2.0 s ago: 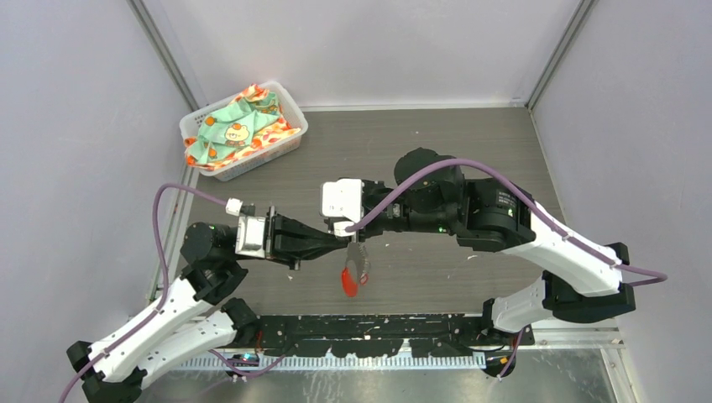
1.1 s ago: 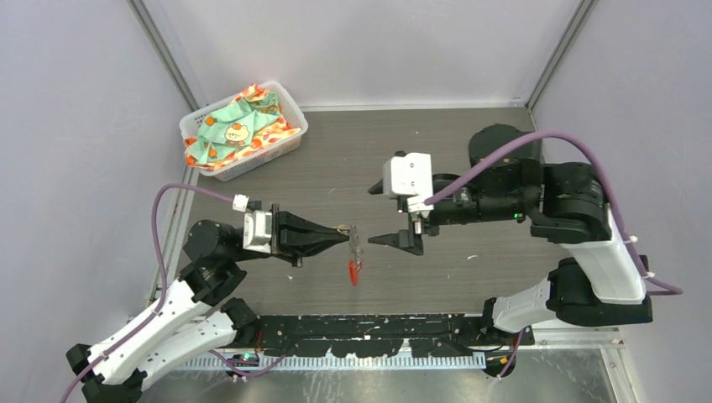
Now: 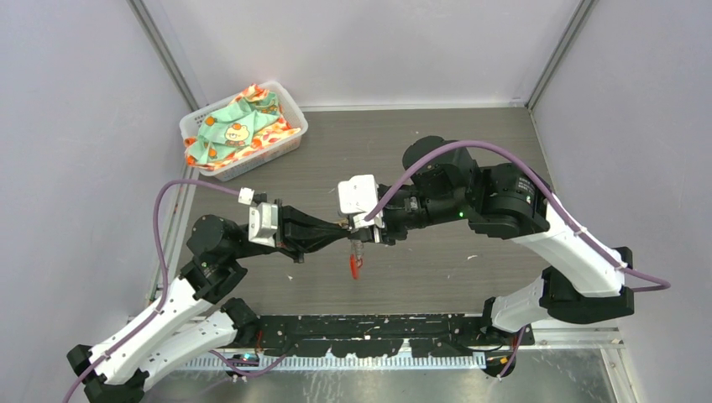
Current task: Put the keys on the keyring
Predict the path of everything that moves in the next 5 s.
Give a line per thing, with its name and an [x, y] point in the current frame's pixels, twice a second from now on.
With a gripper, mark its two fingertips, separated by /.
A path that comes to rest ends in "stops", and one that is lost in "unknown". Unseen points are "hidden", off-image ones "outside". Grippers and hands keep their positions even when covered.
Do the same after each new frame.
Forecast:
key with red tag: [359, 264] [360, 265] [359, 269] [358, 266] [359, 269] [359, 269] [357, 267] [355, 268] [355, 273] [360, 279] [357, 282]
key with yellow tag: [345, 226] [344, 225] [340, 224] [343, 228] [343, 228] [342, 228] [341, 228] [341, 228] [346, 237] [345, 242] [343, 244]
robot's left gripper: [349, 228]/[350, 229] [349, 230]/[349, 231] [349, 231]/[349, 232] [349, 231]/[349, 232] [348, 232]/[348, 233] [348, 232]/[348, 233] [348, 232]/[348, 233] [347, 232]/[347, 239] [327, 229]/[331, 254] [343, 227]/[343, 260] [346, 222]/[347, 248]
robot's right gripper: [349, 235]/[347, 218] [349, 230]/[348, 224] [348, 228]/[348, 227] [343, 229]/[343, 228] [344, 232]/[343, 224] [348, 231]/[347, 222] [345, 231]/[345, 228] [347, 228]/[347, 228] [353, 229]/[353, 229] [352, 239]/[352, 239] [348, 237]/[348, 237]

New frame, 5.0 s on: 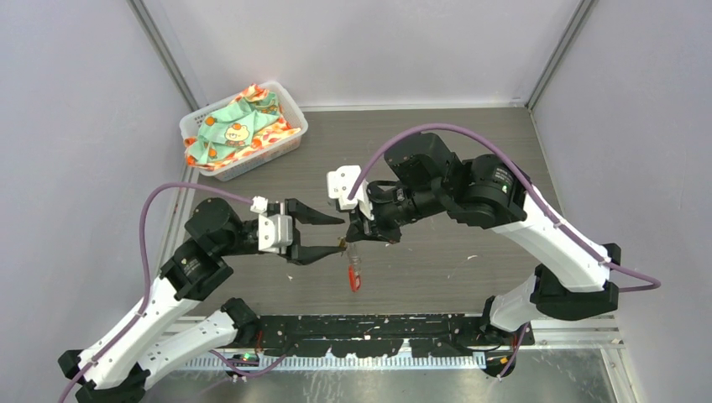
metal keyring with red handle: [353, 266] [353, 264] [344, 260] [342, 264] [346, 262] [341, 264] [336, 267] [342, 267] [344, 260] [341, 264] [349, 267]
key with red tag: [357, 282] [355, 271] [349, 257] [342, 270] [360, 281] [346, 283] [332, 284] [343, 281] [349, 265] [337, 280] [353, 277]
key with yellow tag: [343, 244] [340, 237] [336, 235] [332, 234] [330, 235] [333, 238] [335, 241] [337, 245] [338, 245] [338, 249] [343, 249]
robot's left gripper: [346, 222]/[347, 246] [345, 230]/[346, 242] [337, 231]/[338, 234] [332, 234]/[333, 235] [332, 235]/[334, 240] [324, 226]/[327, 265] [338, 229]/[339, 249] [338, 236]/[338, 250] [340, 234]/[341, 235] [344, 237]/[344, 238] [343, 246]/[343, 247]
robot's right gripper: [347, 237]/[347, 237] [345, 233]/[345, 233] [345, 232]/[345, 232] [339, 230]/[339, 230] [334, 224]/[334, 224] [341, 229]/[341, 229] [339, 235]/[339, 235] [340, 233]/[340, 233] [339, 234]/[339, 234] [344, 224]/[348, 195] [350, 244]/[350, 230]

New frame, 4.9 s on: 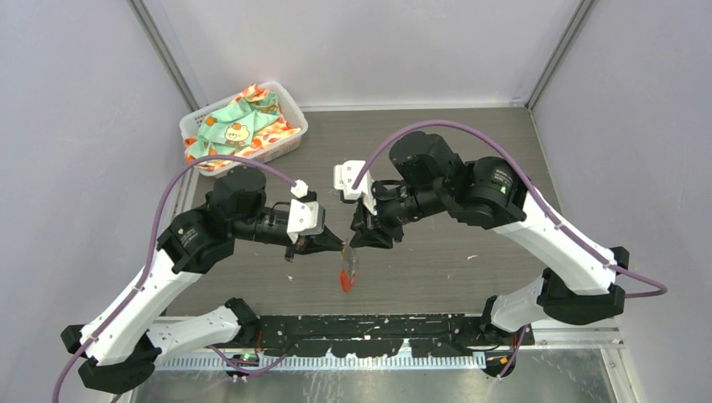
metal keyring with red handle: [348, 267] [352, 263] [341, 266] [347, 255] [347, 256] [337, 258] [337, 260] [346, 250] [341, 256] [351, 254] [349, 253]
key with red tag: [352, 279] [363, 263] [337, 283] [364, 263] [362, 246] [335, 271] [337, 277] [369, 250] [338, 273] [352, 261] [356, 263]
robot's left gripper: [343, 246]/[343, 247] [344, 242]/[344, 243] [343, 234]/[343, 246] [340, 227]/[340, 245] [339, 224]/[339, 237] [338, 233]/[338, 234] [339, 238]/[339, 239] [341, 230]/[341, 232] stops
robot's right gripper: [352, 243]/[351, 229] [346, 243]/[345, 238] [346, 236]/[346, 236] [345, 229]/[345, 229] [341, 229]/[341, 229] [338, 231]/[338, 231] [338, 222]/[340, 203] [348, 235]/[348, 227] stops

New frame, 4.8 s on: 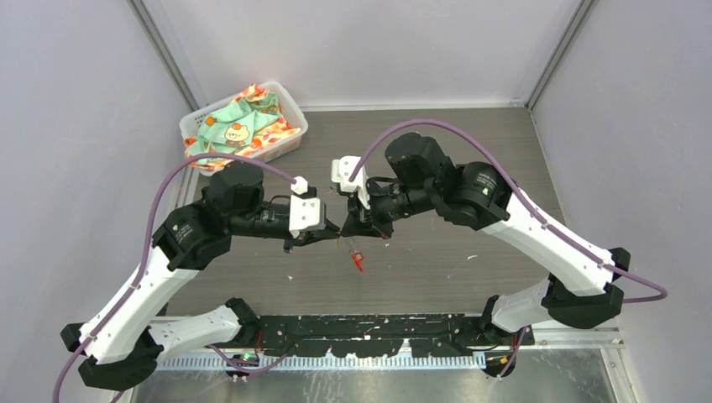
metal keyring with red handle: [354, 253] [339, 254] [337, 246] [341, 239] [342, 250] [344, 253] [343, 254] [342, 257] [338, 254] [352, 247] [366, 227]
key with red tag: [357, 257] [353, 275] [332, 266] [342, 250] [349, 265] [352, 271] [345, 273] [345, 270] [335, 262] [349, 260] [365, 243]
key with yellow tag: [338, 239] [335, 234] [332, 230] [332, 228] [331, 237] [333, 241] [335, 243] [335, 244] [334, 243] [346, 232] [364, 209]
robot's left gripper: [340, 232]/[340, 235] [335, 218]/[336, 243] [325, 219]/[326, 235] [324, 212]/[327, 229] [334, 223]/[334, 225] [334, 227]/[334, 228] [336, 230]/[336, 231] [335, 232]/[335, 233] [333, 231]/[333, 232] [325, 202]/[333, 243] [277, 182]/[301, 207]
robot's right gripper: [343, 230]/[343, 230] [341, 221]/[341, 221] [335, 214]/[335, 214] [337, 210]/[337, 210] [334, 222]/[334, 222] [335, 227]/[338, 212] [337, 227]/[337, 221] [340, 239]/[341, 226] [335, 232]/[335, 232] [350, 224]/[350, 224] [371, 196]/[371, 196]

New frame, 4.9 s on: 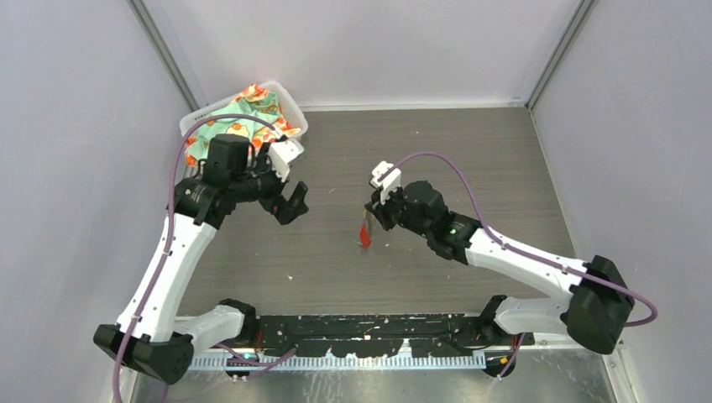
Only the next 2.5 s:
metal keyring with red handle: [366, 229] [364, 208] stops
key with red tag: [365, 245] [366, 232] stops
key with yellow tag: [365, 213] [362, 183] [368, 174] [379, 179] stops
robot's left gripper: [285, 181]/[307, 208] [260, 193]/[285, 210] [263, 200]/[288, 215] [254, 190]/[281, 201] [257, 203]/[283, 209] [253, 200]/[280, 206]
robot's right gripper: [368, 204]/[368, 204] [370, 167]/[370, 167] [370, 164]/[380, 161] [399, 169]/[429, 167] [478, 199]/[510, 210] [475, 193]/[505, 204]

